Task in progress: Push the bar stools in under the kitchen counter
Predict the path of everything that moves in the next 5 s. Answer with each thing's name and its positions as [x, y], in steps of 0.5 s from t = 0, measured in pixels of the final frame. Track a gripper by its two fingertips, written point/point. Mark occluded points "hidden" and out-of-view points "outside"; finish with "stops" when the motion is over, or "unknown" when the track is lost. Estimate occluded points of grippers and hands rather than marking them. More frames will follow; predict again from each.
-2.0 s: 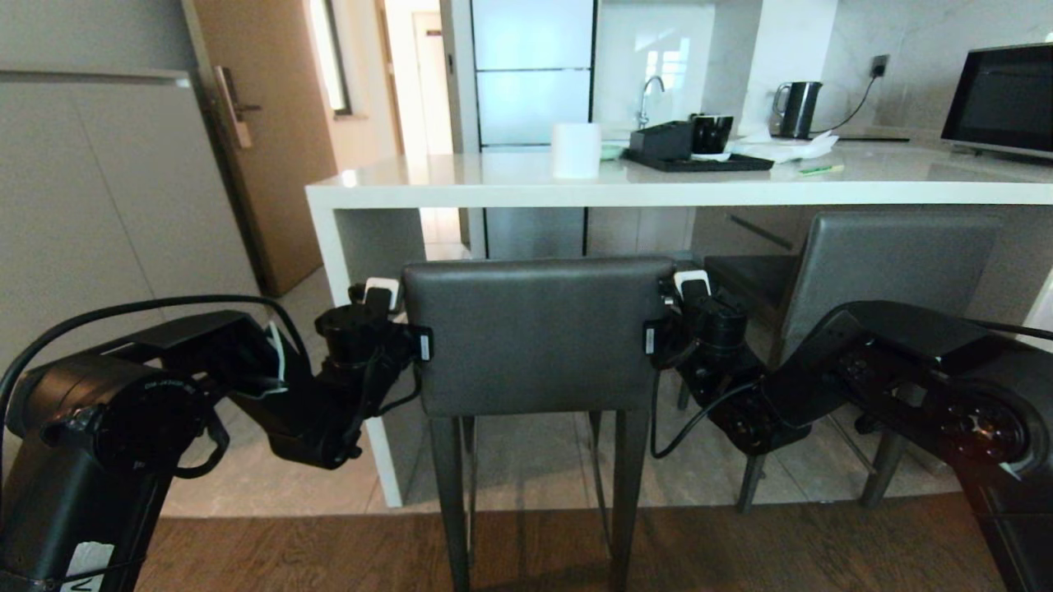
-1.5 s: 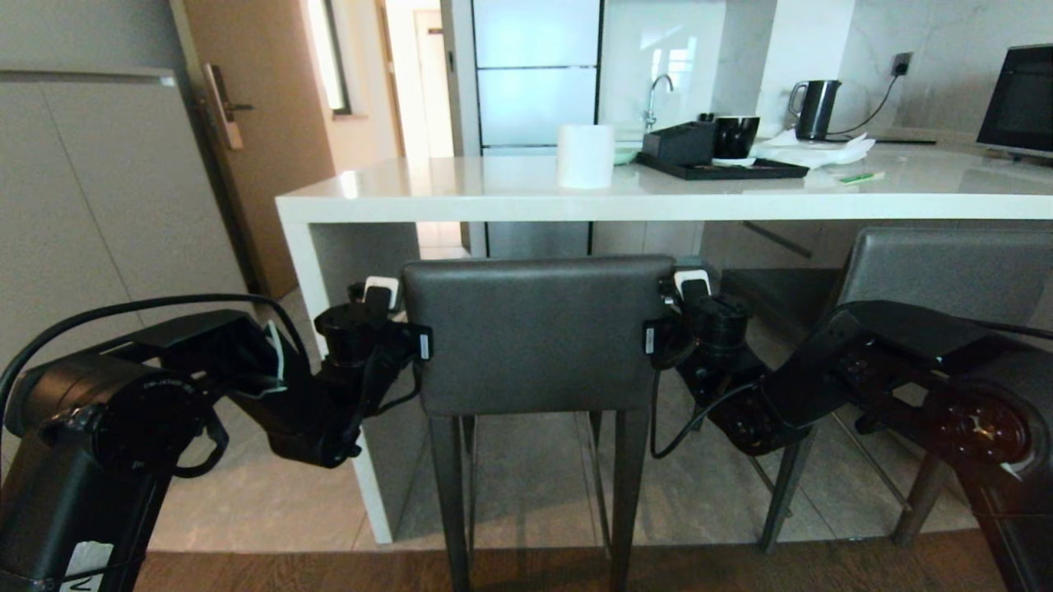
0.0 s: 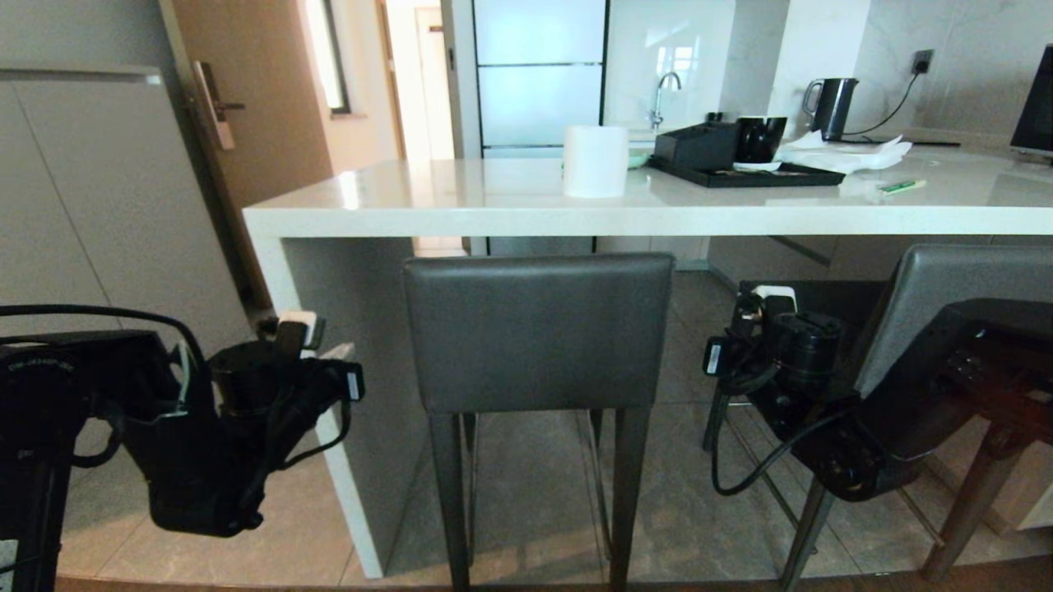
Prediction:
robot's left gripper: [351, 338]/[353, 338] [301, 341]/[303, 341] [170, 327]/[174, 327] outside outside outside outside outside outside outside outside
robot's right gripper: [729, 323]/[731, 323] [797, 337]/[800, 337] [1018, 358]/[1022, 358] outside outside outside outside outside stops

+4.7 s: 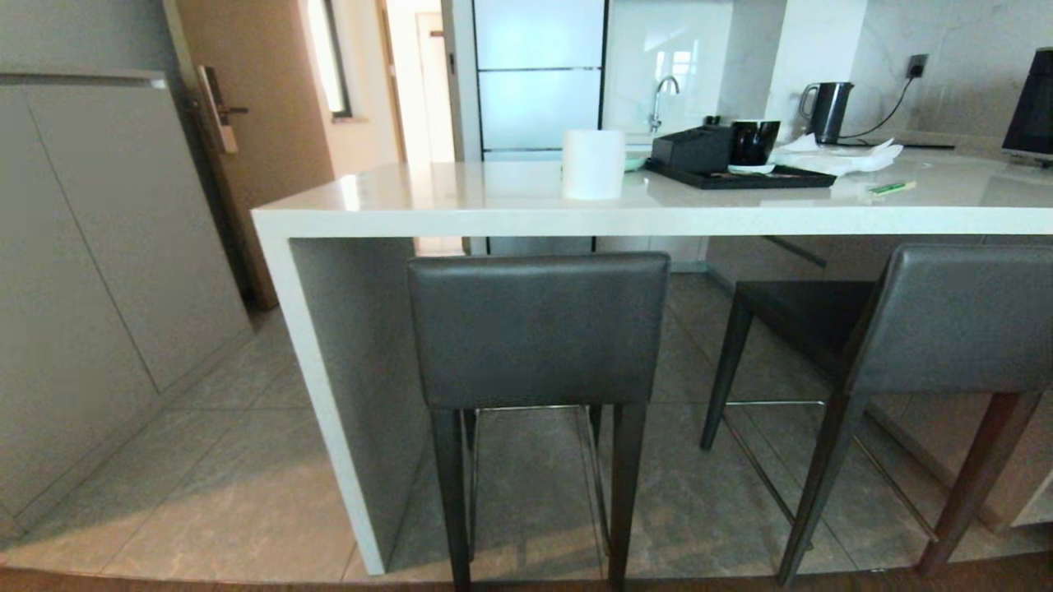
dark grey bar stool: [538, 386] [535, 371] [498, 372] [443, 372] [393, 372] [347, 372] [302, 372] [258, 372] [229, 372] stops

